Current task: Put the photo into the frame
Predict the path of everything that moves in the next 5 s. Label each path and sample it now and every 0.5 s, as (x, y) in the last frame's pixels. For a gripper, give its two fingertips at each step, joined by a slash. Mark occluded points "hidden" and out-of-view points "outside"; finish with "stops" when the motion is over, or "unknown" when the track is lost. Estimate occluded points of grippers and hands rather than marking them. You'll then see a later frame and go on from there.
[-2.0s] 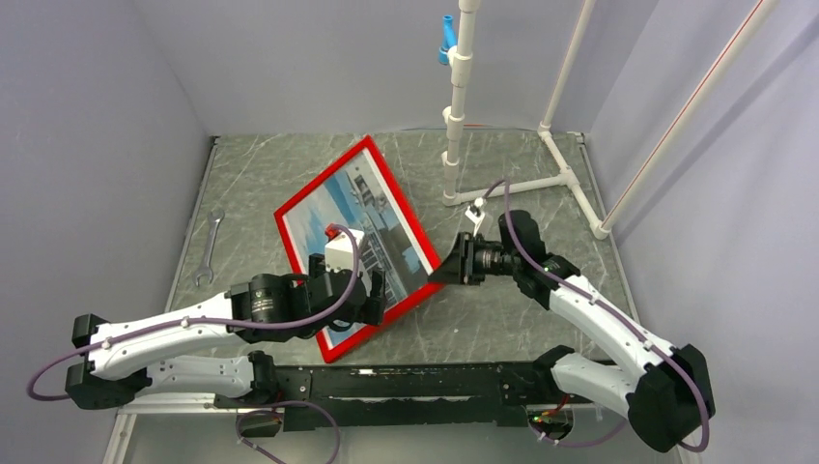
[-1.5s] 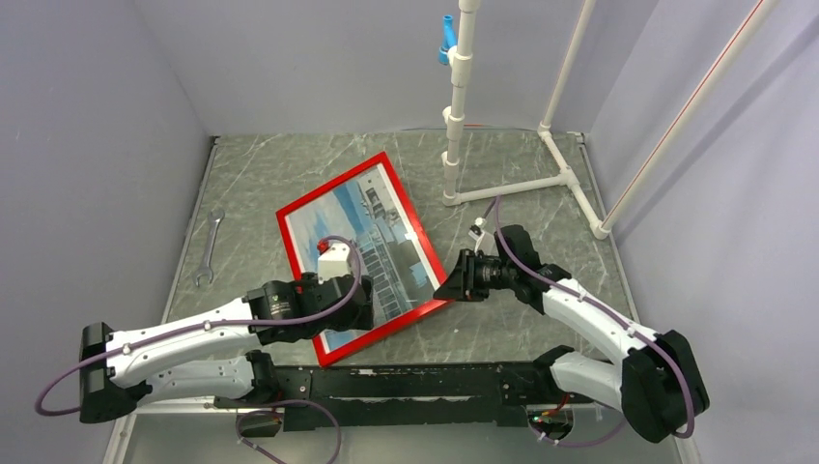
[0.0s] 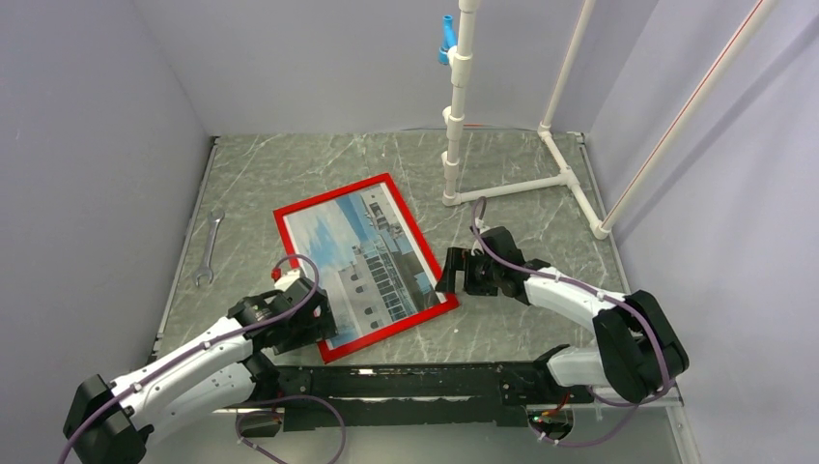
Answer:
red picture frame with photo: (361, 261) (354, 260) (343, 257) (328, 255) (313, 254) (312, 254) (312, 254) (328, 255) (358, 274) (380, 289) (390, 297)
robot's left gripper: (297, 344)/(333, 332) (303, 341)/(336, 332) (289, 325)/(325, 317) (292, 289)/(328, 282) (309, 276)/(346, 272) (345, 295)/(377, 298) (363, 299)/(378, 303) (373, 311)/(374, 311) (381, 347)/(382, 348) (394, 367)/(395, 368) (384, 367)/(409, 397)
robot's right gripper: (437, 288)/(466, 290) (421, 300)/(451, 296) (397, 314)/(427, 305) (340, 361)/(368, 343) (374, 349)/(405, 338) (431, 304)/(461, 308) (443, 310)/(475, 317) (449, 303)/(480, 310) (460, 291)/(490, 302) (469, 274)/(502, 282) (471, 261)/(504, 266)

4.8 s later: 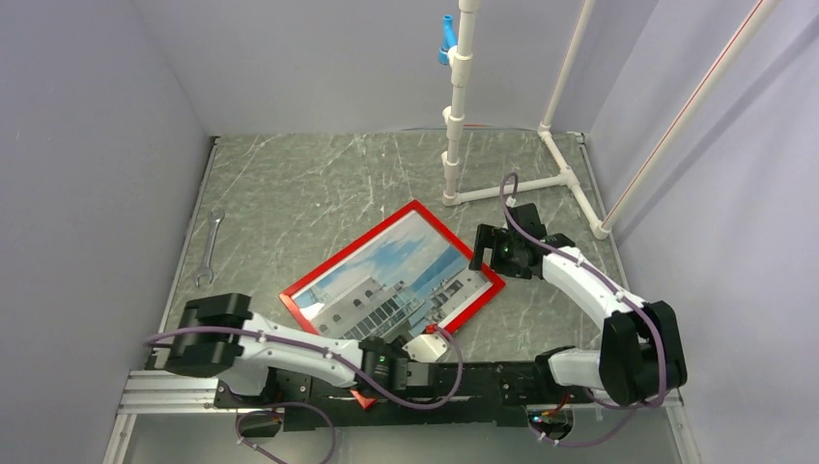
red picture frame with photo: (390, 297) (390, 297) (390, 300) (391, 310) (399, 308) (416, 279) (422, 264) (418, 261) stops
robot's left gripper: (386, 368)/(401, 386) (377, 355)/(407, 377) (359, 337)/(390, 346) (346, 318)/(380, 319) (341, 313)/(376, 311) (312, 328)/(347, 318) (317, 315)/(351, 307) (324, 317)/(347, 312) (318, 309)/(351, 302) (333, 272)/(361, 270) (264, 249)/(288, 235)
robot's right gripper: (472, 266)/(505, 272) (463, 255)/(491, 257) (462, 254)/(475, 255) (468, 280)/(478, 281) (486, 296)/(496, 299) (503, 289)/(511, 295) (503, 278)/(510, 282) (495, 267)/(502, 270) (482, 260)/(510, 271) (490, 245)/(521, 256) (515, 242)/(548, 254)

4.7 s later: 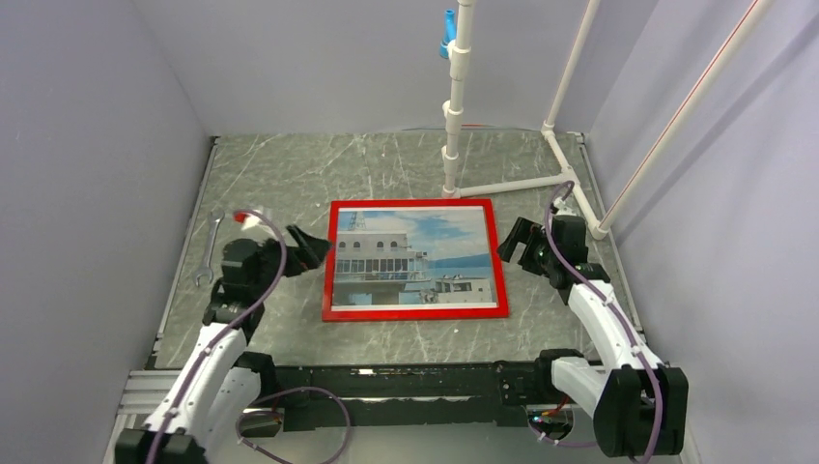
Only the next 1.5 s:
robot's left gripper: (305, 249)/(331, 242) (243, 250)/(272, 238) (233, 256)/(267, 244) (245, 230)/(282, 226)
robot's right gripper: (499, 249)/(530, 261) (522, 248)/(557, 258) (526, 239)/(561, 247) (530, 224)/(564, 233)

